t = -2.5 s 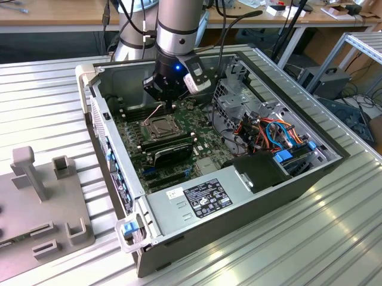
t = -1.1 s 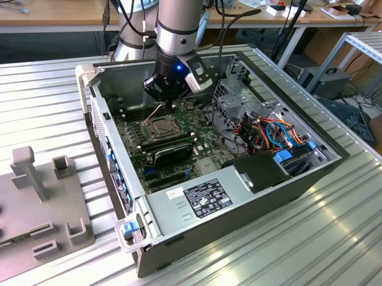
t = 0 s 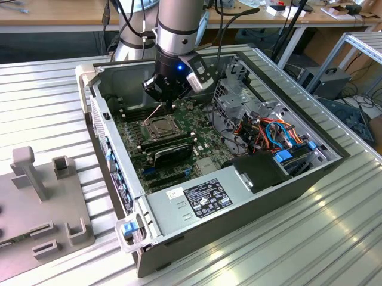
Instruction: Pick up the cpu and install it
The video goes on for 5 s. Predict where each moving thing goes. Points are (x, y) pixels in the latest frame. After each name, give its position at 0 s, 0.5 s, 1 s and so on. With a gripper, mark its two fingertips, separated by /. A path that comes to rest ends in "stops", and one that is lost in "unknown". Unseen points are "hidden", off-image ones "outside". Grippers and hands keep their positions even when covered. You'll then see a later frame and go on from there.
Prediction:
gripper: (167, 109)/(167, 109) (167, 109)/(167, 109) (166, 107)/(166, 107) (163, 105)/(163, 105) (161, 106)/(161, 106) (160, 107)/(159, 107) (158, 106)/(158, 106) stops

